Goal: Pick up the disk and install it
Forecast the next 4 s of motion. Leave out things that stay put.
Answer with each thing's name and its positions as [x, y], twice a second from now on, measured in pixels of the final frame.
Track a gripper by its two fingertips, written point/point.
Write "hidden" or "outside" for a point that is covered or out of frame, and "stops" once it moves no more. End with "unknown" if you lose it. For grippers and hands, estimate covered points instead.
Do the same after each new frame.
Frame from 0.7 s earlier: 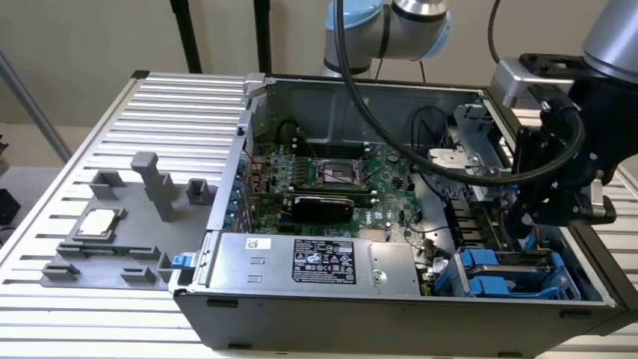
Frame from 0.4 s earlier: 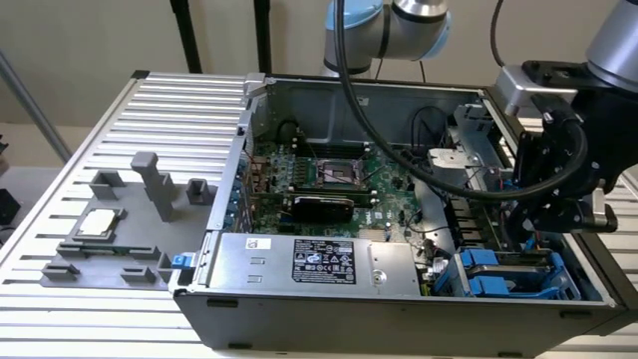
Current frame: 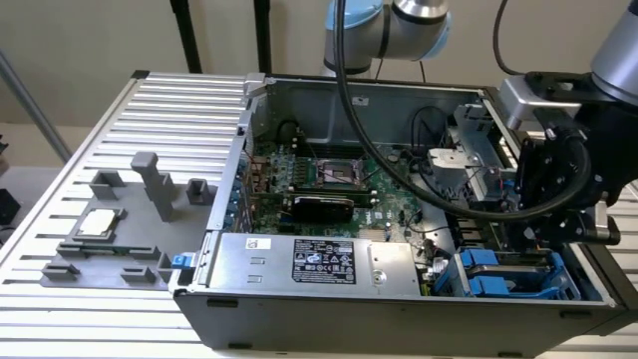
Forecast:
gripper: [527, 237]/[527, 237] [525, 241]/[525, 241] [523, 242]/[523, 242] [523, 244]/[523, 244] [521, 245]/[521, 245] [520, 247]/[520, 247] [520, 248]/[520, 248] [509, 211]/[540, 277] [508, 208]/[539, 274]

